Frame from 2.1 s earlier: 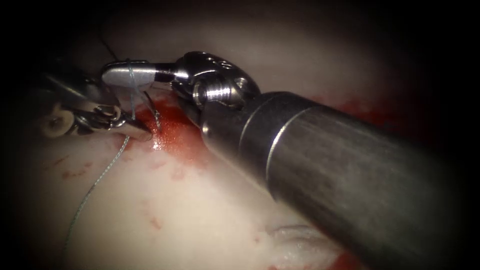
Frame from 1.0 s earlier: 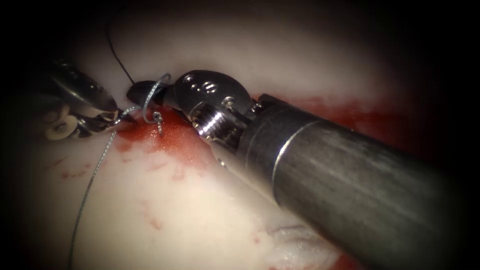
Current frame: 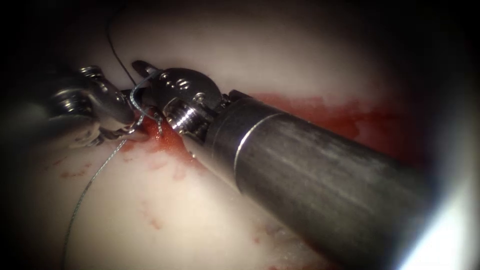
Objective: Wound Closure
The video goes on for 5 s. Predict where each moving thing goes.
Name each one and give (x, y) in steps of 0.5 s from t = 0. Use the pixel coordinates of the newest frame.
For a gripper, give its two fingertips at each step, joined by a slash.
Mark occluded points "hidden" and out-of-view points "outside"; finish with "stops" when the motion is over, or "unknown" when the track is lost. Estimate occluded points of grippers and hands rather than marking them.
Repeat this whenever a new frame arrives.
long blue-grey suture thread: (114, 153) (116, 154) (115, 150) (97, 135) (72, 120) (68, 119) (72, 116) (77, 113) (83, 102) (91, 105) (91, 109)
short blue-grey suture tail: (119, 60) (115, 67) (127, 61) (127, 81) (144, 105) (163, 129) (151, 176) (139, 224) (139, 234) (143, 248) (144, 249)
left gripper: (148, 134)/(145, 139) (149, 137)/(147, 142) (144, 135)/(142, 140) (115, 112)/(112, 116) (92, 83)/(91, 88) (92, 75)/(90, 80) (111, 72)/(108, 75) (129, 68)/(125, 70) (151, 51)/(147, 52) (161, 55)/(157, 56) (163, 57)/(159, 58)
right gripper: (134, 64)/(120, 94) (121, 70)/(117, 76) (137, 66)/(134, 71) (156, 98)/(156, 104) (177, 112)/(178, 119) (195, 141)/(199, 149) (185, 175)/(190, 182) (175, 208)/(182, 215) (171, 210)/(179, 216) (168, 221)/(176, 227) (169, 223)/(177, 229)

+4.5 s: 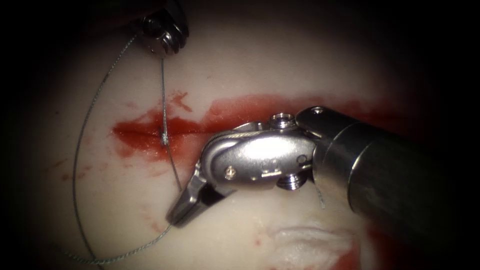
long blue-grey suture thread: (91, 105) (91, 109) (91, 114) (94, 110) (101, 96) (113, 82) (105, 92) (106, 89) (109, 86) (109, 84) (110, 78)
short blue-grey suture tail: (143, 248) (144, 249) (145, 249) (145, 235) (140, 199) (139, 199) (138, 199) (138, 199) (138, 199) (137, 199) (131, 199)
left gripper: (161, 55)/(157, 56) (163, 57)/(159, 58) (165, 59)/(161, 60) (136, 83)/(133, 85) (62, 139)/(61, 143) (77, 103)/(78, 108) (63, 73)/(62, 78) (80, 62)/(79, 67) (87, 54)/(86, 58) stops
right gripper: (168, 221)/(176, 227) (169, 223)/(177, 229) (169, 225)/(177, 231) (177, 202)/(190, 223) (195, 142)/(221, 198) (193, 89)/(187, 143) (155, 84)/(143, 136) (132, 77)/(118, 127) (121, 81)/(107, 129) (112, 81)/(100, 125) (104, 86)/(96, 114)

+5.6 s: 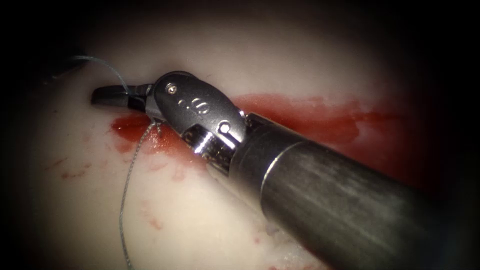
long blue-grey suture thread: (111, 70) (108, 78) (105, 86) (106, 86) (107, 86) (109, 82) (113, 56) (110, 77) (112, 99) (117, 101) (123, 102)
left gripper: (84, 55)/(83, 59) (83, 54)/(82, 59) (81, 54)/(80, 59) (81, 53)/(81, 58) (82, 52)/(81, 58) (82, 53)/(82, 58) (80, 54)/(80, 59) (80, 85)/(82, 91) (77, 108)/(92, 137) (72, 110)/(106, 178) (66, 113)/(120, 219)
right gripper: (94, 92)/(92, 100) (100, 87)/(94, 117) (106, 81)/(96, 133) (101, 82)/(93, 134) (96, 83)/(89, 131) (91, 86)/(86, 113) (91, 98)/(90, 106) (137, 65)/(135, 74) (177, 44)/(171, 62) (194, 50)/(182, 82) (211, 55)/(192, 101)

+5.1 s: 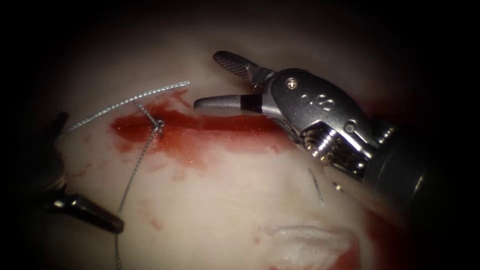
long blue-grey suture thread: (124, 103) (113, 110) (102, 117) (94, 123) stops
short blue-grey suture tail: (124, 199) (124, 199) (124, 199) (124, 199) (122, 200) (125, 200) (123, 194) (72, 143) (80, 126) (85, 122) (88, 126)
left gripper: (65, 114)/(122, 227) (96, 119)/(136, 238) (128, 124)/(150, 248) (140, 146)/(162, 249) (67, 187)/(133, 227) (121, 240)/(145, 252) (133, 230)/(133, 235) (80, 137)/(79, 141) (87, 110)/(87, 115) (93, 103)/(94, 108) (97, 107)/(98, 112)
right gripper: (215, 56)/(194, 105) (205, 86)/(188, 130) (195, 115)/(182, 154) (187, 141)/(179, 174) (187, 143)/(179, 173) (188, 142)/(181, 173) (187, 144)/(178, 174) (180, 106)/(173, 160) (153, 98)/(146, 151) (129, 90)/(121, 143) (116, 86)/(107, 139)

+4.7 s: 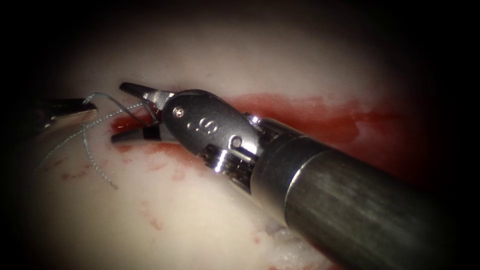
long blue-grey suture thread: (92, 124) (92, 124) (92, 124) (92, 124) (92, 124) (92, 124) (92, 124) (92, 124) (94, 123) (93, 123) (105, 124)
short blue-grey suture tail: (86, 124) (89, 127) (91, 129) (92, 113) (109, 178) (120, 247) (82, 204) (94, 196) (114, 205) stops
left gripper: (95, 105)/(96, 110) (98, 109)/(99, 113) (100, 111)/(101, 116) (101, 113)/(102, 118) (93, 178)/(94, 182) (76, 251)/(76, 256) (65, 215)/(64, 221) (85, 210)/(84, 217) (87, 152)/(120, 240) (68, 173)/(74, 200) (104, 148)/(102, 155)
right gripper: (121, 86)/(112, 140) (113, 86)/(104, 138) (103, 89)/(95, 141) (90, 100)/(89, 109) (137, 61)/(135, 70) (202, 11)/(198, 20) (195, 21)/(190, 29) (171, 56)/(167, 72) (147, 158)/(144, 171) (156, 178)/(153, 189) (161, 157)/(151, 174)

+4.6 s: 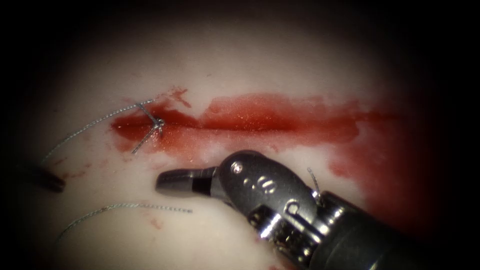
long blue-grey suture thread: (93, 123) (108, 125) (122, 126) (137, 127) (131, 126) (125, 125) (119, 124) (108, 149) (173, 142) (224, 133) (212, 133)
short blue-grey suture tail: (116, 206) (116, 206) (116, 206) (116, 206) (116, 206) (116, 206) (116, 206) (116, 206) (116, 206) (116, 206) (122, 220)
left gripper: (63, 182)/(61, 189) (114, 140)/(112, 146) (164, 97)/(164, 103) (215, 54)/(215, 60) (209, 43)/(209, 49) (203, 33)/(203, 38) (197, 22)/(197, 27) (195, 28)/(195, 34) (127, 68)/(142, 103) (112, 146)/(136, 197) (181, 196)/(193, 221)
right gripper: (159, 177)/(157, 188) (161, 152)/(150, 170) (163, 127)/(143, 152) (165, 102)/(136, 134) (149, 143)/(120, 173) (132, 184)/(105, 212) (115, 226)/(89, 251) (109, 203)/(102, 212) (225, 84)/(222, 88) (330, 0)/(326, 2) outside

